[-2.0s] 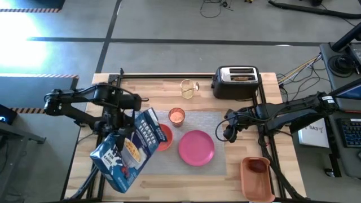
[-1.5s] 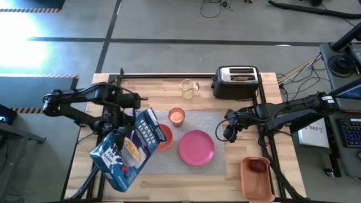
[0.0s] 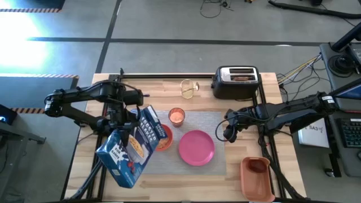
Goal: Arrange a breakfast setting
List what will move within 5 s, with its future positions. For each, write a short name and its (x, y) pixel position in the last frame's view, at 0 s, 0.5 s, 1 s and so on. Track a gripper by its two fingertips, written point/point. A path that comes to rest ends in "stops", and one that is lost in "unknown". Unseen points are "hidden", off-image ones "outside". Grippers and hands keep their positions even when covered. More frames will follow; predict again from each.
blue cereal box: (131, 147) (131, 146) (131, 145) (127, 145) (124, 142) (124, 133) (124, 124) (125, 114) (124, 101) (119, 92) (117, 88)
robot's left gripper: (119, 145)/(126, 146) (120, 145)/(127, 145) (120, 145)/(127, 145) (114, 148)/(119, 150) (110, 147)/(113, 153) (113, 143)/(116, 150) (116, 137)/(120, 142) (117, 127)/(122, 131) (120, 114)/(126, 117) (119, 104)/(126, 106) (118, 98)/(125, 99)

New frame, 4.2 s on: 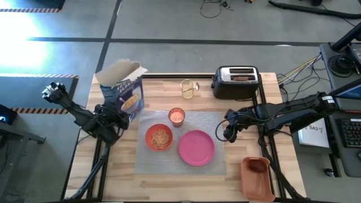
blue cereal box: (122, 97) (117, 89) (117, 87) stops
robot's left gripper: (121, 110)/(126, 113) (118, 102)/(124, 103) (120, 98)/(126, 98) (121, 97)/(128, 97) (122, 97)/(129, 96) (121, 96)/(129, 95) (121, 100)/(129, 99) (120, 99)/(128, 99) (119, 104)/(128, 104) (119, 109)/(129, 111) (131, 116)/(140, 121)

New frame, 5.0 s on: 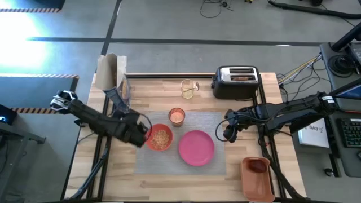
robot's left gripper: (131, 116)/(140, 121) (143, 128)/(148, 140) (141, 128)/(146, 139) (147, 124)/(151, 135) (151, 113)/(156, 123) (149, 105)/(154, 114) (152, 103)/(157, 112) (153, 105)/(157, 112) stops
robot's right gripper: (225, 132)/(227, 128) (225, 132)/(227, 128) (225, 132)/(227, 128) (225, 132)/(227, 128) (218, 125)/(220, 121) (213, 122)/(214, 118) (224, 95)/(228, 91) (235, 84)/(240, 81) (239, 81)/(244, 76) (242, 79)/(246, 74) (241, 78)/(245, 74)

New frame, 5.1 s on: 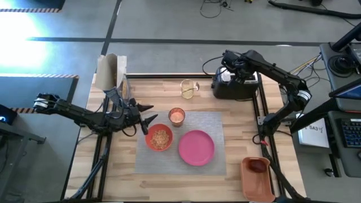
slice of toast: hidden hidden hidden hidden (232, 71) (219, 95) (204, 128) (199, 142) (201, 145) (202, 144) (204, 144)
robot's left gripper: (154, 107)/(158, 114) (154, 107)/(158, 114) (154, 107)/(158, 114) (154, 107)/(158, 114) (154, 107)/(158, 114) (154, 107)/(158, 114) (156, 112)/(159, 120) (158, 116)/(159, 124) stops
robot's right gripper: (241, 78)/(245, 74) (240, 79)/(243, 76) (241, 78)/(242, 77) (242, 79)/(243, 78) (240, 70)/(241, 69) (225, 90)/(226, 90) (210, 128)/(210, 127) (203, 141)/(203, 141) (206, 145)/(207, 144) (202, 147)/(204, 143) (197, 144)/(198, 141)

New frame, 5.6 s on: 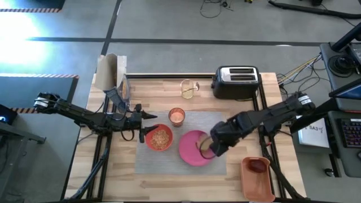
dark red apple: (257, 166) (257, 166) (257, 166) (257, 166) (257, 165) (257, 165) (256, 166) hidden hidden (250, 171) hidden
robot's right gripper: (222, 149)/(226, 146) (237, 173)/(244, 168) (252, 176)/(259, 168) (255, 170)/(261, 162) (258, 169)/(263, 160) (257, 170)/(262, 161) (257, 168)/(260, 162) (256, 176)/(258, 171) (250, 169)/(252, 167) (250, 170)/(254, 167) (250, 180)/(256, 174)

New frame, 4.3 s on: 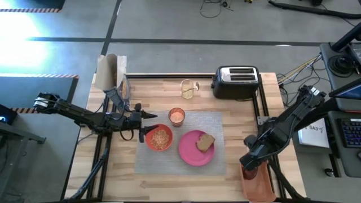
robot's left gripper: (158, 117)/(159, 125) (158, 117)/(159, 125) (158, 117)/(159, 125) (159, 115)/(160, 123) (159, 113)/(161, 122) (164, 115)/(165, 123) (171, 117)/(172, 126) (169, 118)/(171, 127) stops
robot's right gripper: (255, 163)/(257, 161) (249, 177)/(255, 173) (251, 178)/(256, 170) (251, 175)/(252, 165) (254, 180)/(254, 171) (251, 180)/(253, 169) (249, 179)/(251, 168) (249, 182)/(251, 170) (251, 182)/(253, 168) (249, 186)/(252, 173) (256, 185)/(259, 177)

